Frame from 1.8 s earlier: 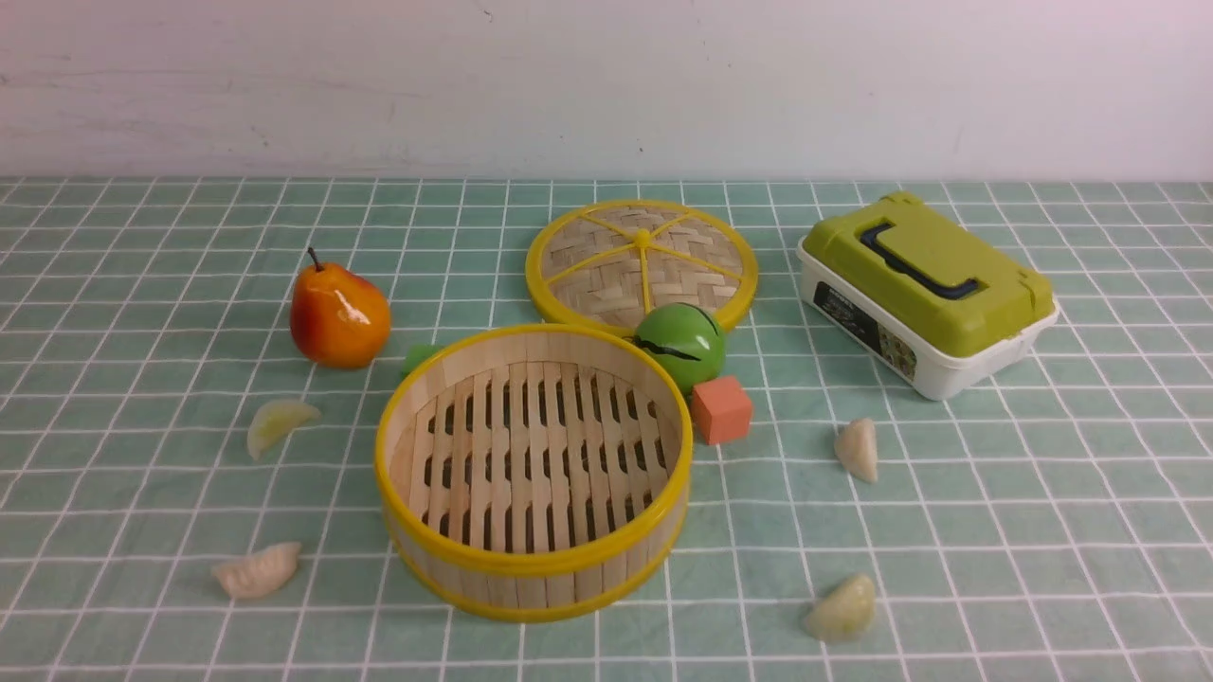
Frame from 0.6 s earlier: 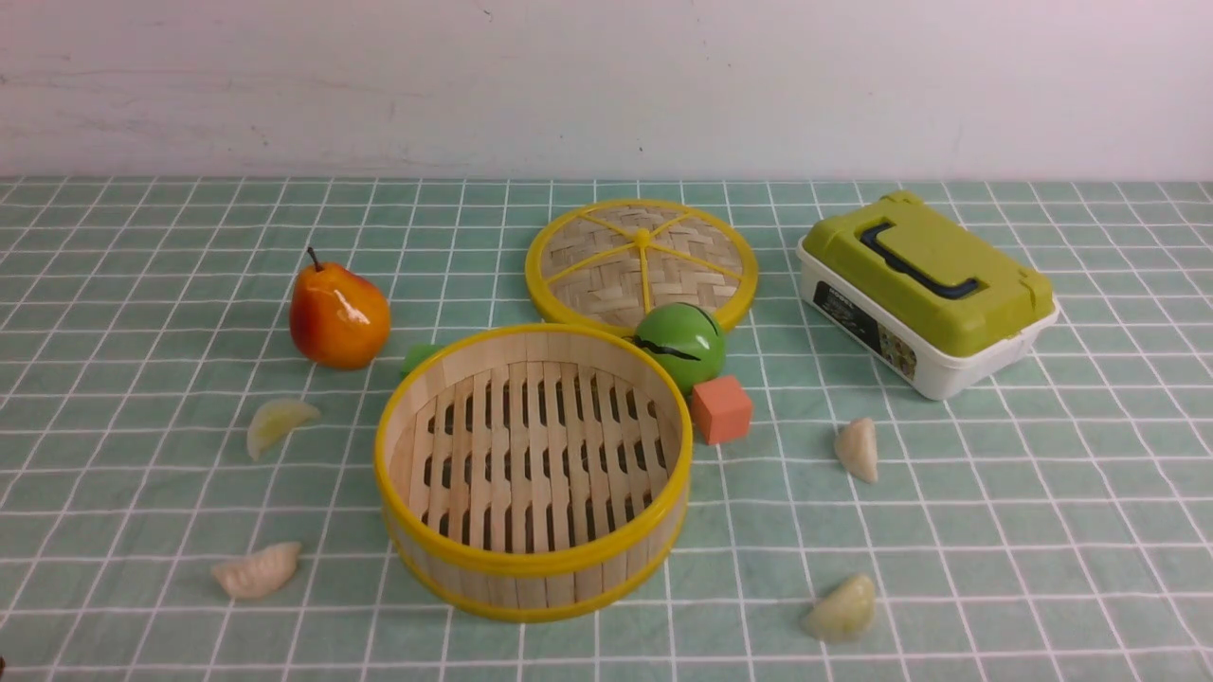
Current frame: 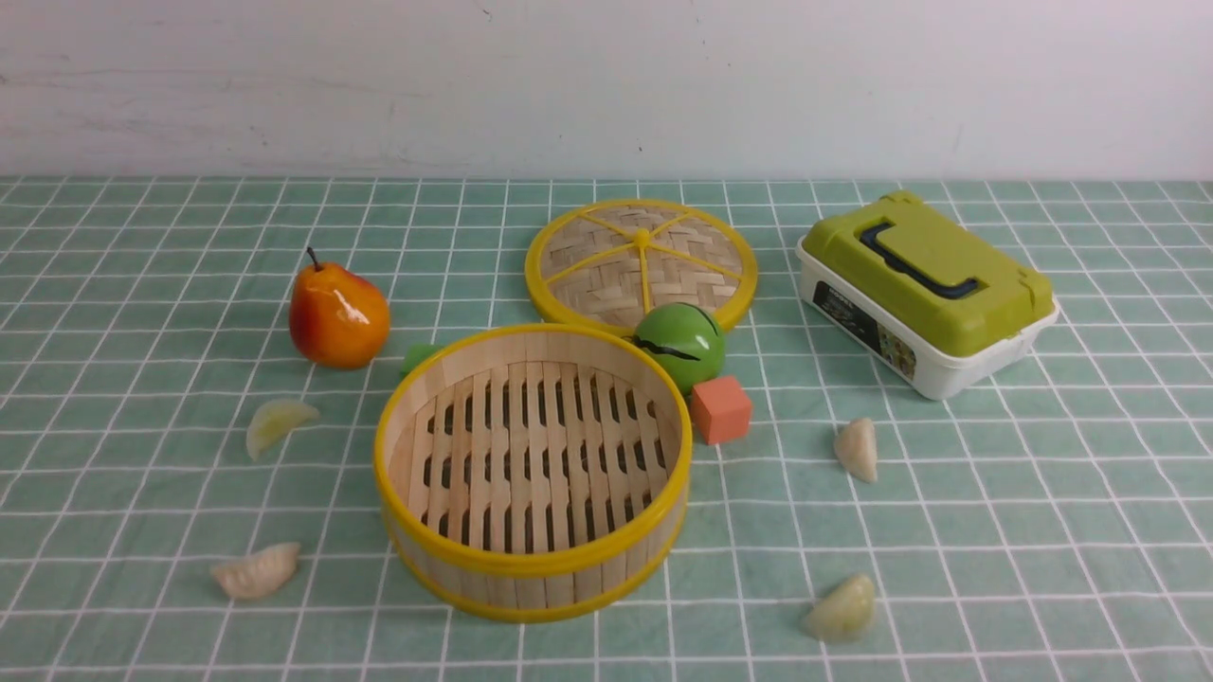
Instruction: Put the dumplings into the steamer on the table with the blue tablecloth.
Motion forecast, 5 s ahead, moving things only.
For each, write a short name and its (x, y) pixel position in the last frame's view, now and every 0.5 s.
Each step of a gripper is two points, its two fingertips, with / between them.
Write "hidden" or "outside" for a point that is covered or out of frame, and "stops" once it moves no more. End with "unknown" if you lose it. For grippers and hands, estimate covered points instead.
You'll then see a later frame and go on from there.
pale green dumpling: (281, 426) (281, 426) (281, 426) (281, 426) (277, 426) (280, 423) (423, 388) (498, 389) (504, 402) stops
robot's left gripper: outside outside (135, 403)/(135, 403) (291, 361)/(302, 362) (237, 408)/(288, 412) (261, 431)/(289, 434) (441, 315)/(466, 308) (483, 419)/(518, 413) (281, 388)/(351, 402) (246, 545)/(298, 570) (240, 557)/(291, 571)
robot's right gripper: outside outside outside (960, 632)/(962, 630) (951, 630)/(954, 626) (947, 624)/(952, 618) (944, 621)/(950, 614) (927, 616)/(934, 609) (925, 614)/(934, 605) stops

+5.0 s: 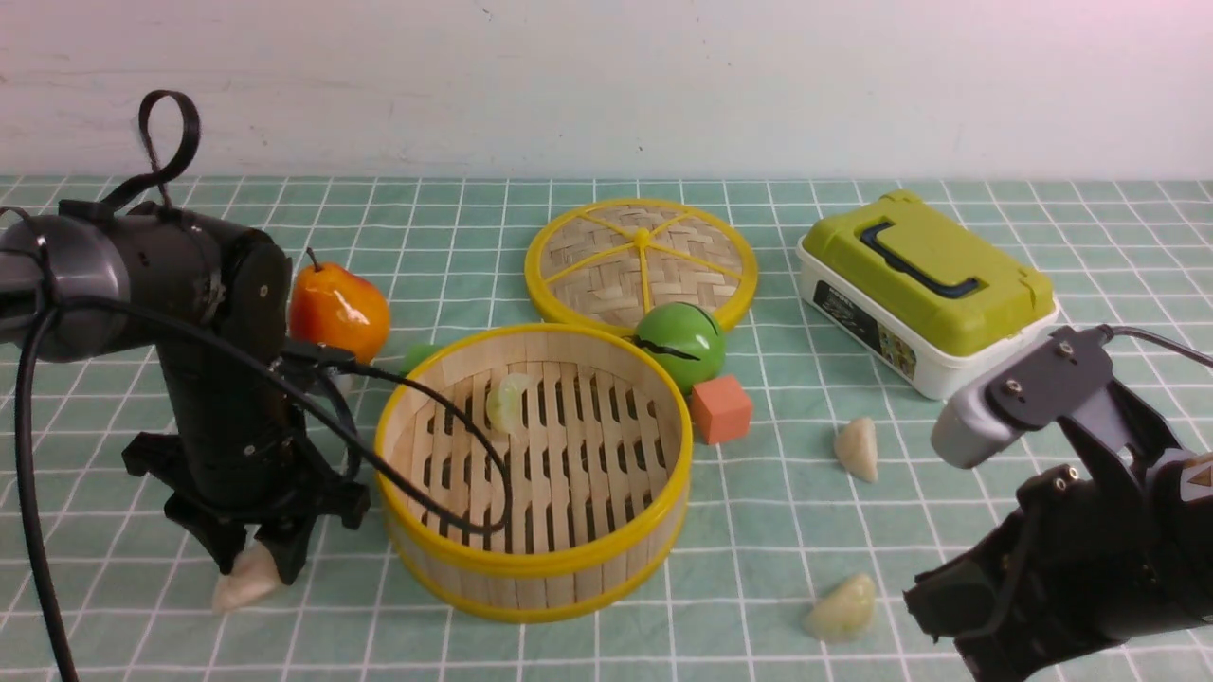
white dumpling: (248, 576) (282, 604) (282, 604) (438, 445) (584, 396) (567, 411) stops
pale green dumpling: (841, 608) (841, 608) (841, 608) (841, 608) (841, 608) (841, 608) (841, 608) (841, 608) (847, 612) (847, 629) (847, 646)
robot's left gripper: (240, 557)/(291, 571) (272, 540)/(293, 541) (250, 586)/(319, 581) (311, 527)/(343, 526) (590, 381)/(617, 378) (561, 396)/(604, 390) (463, 122)/(495, 121) (158, 421)/(158, 421) (12, 639)/(12, 639) outside outside
robot's right gripper: (916, 611)/(927, 601) (915, 610)/(927, 599) (913, 607)/(926, 595) (907, 603)/(921, 590) (901, 587)/(916, 574) (892, 601)/(909, 589) (891, 608)/(911, 595) (885, 395)/(924, 390) (810, 596)/(875, 604) (821, 601)/(850, 601) (803, 538)/(805, 538)

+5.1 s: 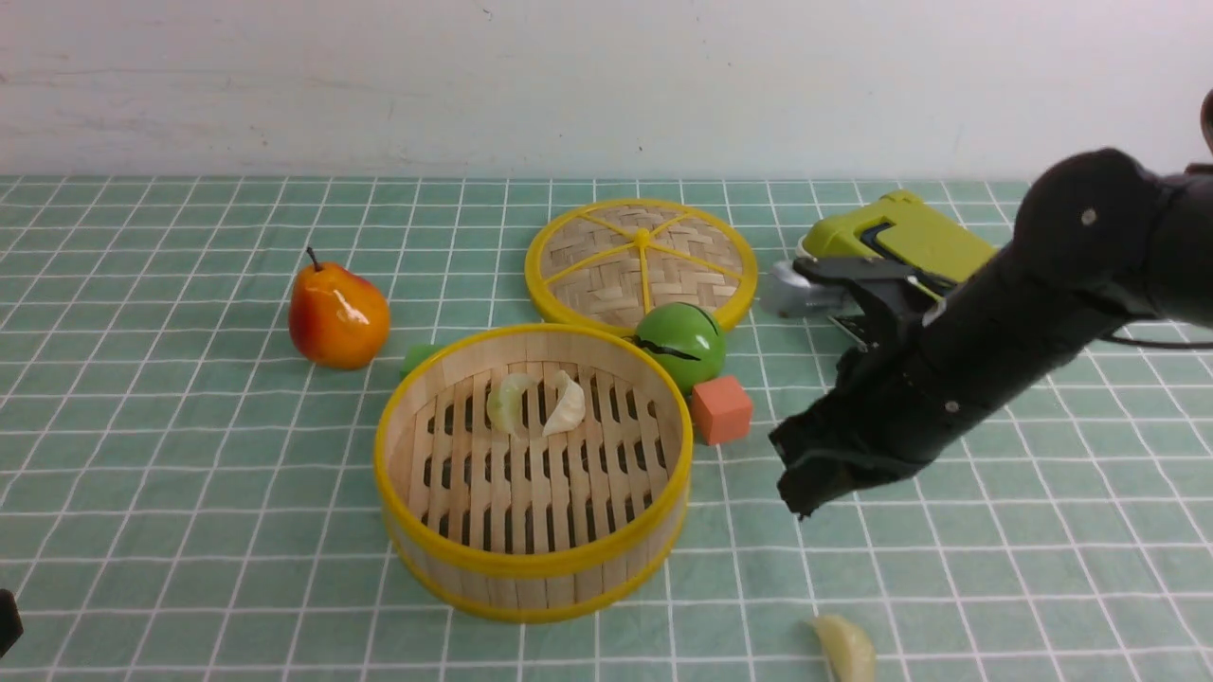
pale green dumpling: (847, 650) (847, 650) (816, 575) (747, 501) (652, 504) (557, 506) (500, 508) stops
white dumpling: hidden hidden hidden (857, 449) (857, 449) (857, 449) (859, 452) (862, 451) (688, 396) (588, 477) (574, 497)
robot's left gripper: outside outside outside outside outside outside outside outside (16, 607)/(20, 608) (25, 600)/(32, 603) (23, 598)/(34, 603)
robot's right gripper: (792, 504)/(794, 504) (844, 607)/(887, 585) (822, 649)/(854, 634) (592, 371)/(624, 358) (478, 487)/(511, 476) (585, 260)/(651, 241) (839, 435)/(891, 428) (834, 452)/(863, 449) (700, 335)/(730, 333) (562, 498)/(595, 491) (722, 183)/(755, 171)

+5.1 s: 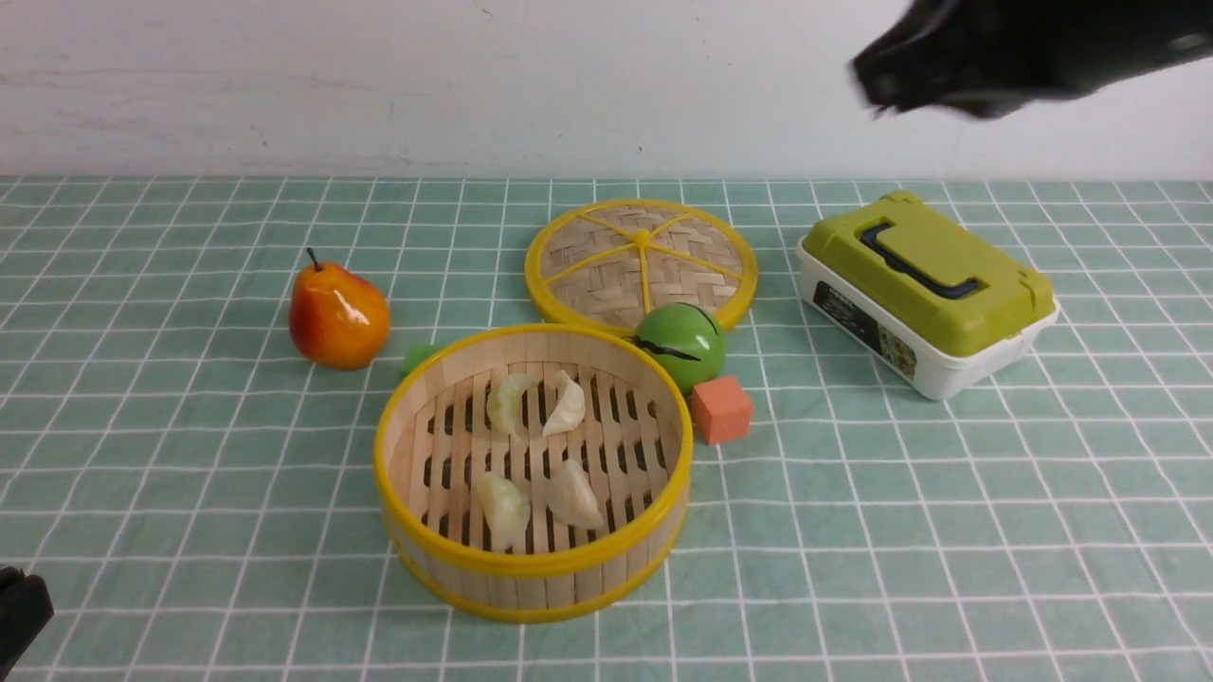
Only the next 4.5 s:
robot's left gripper: (23, 598)/(34, 603) (21, 597)/(36, 604) (19, 597)/(38, 605) (18, 598)/(40, 607) (18, 598)/(41, 607) (16, 597)/(43, 609) outside/(17, 601) outside outside outside
robot's right gripper: (891, 60)/(907, 53) outside (1184, 626)/(1185, 624) outside outside outside stops

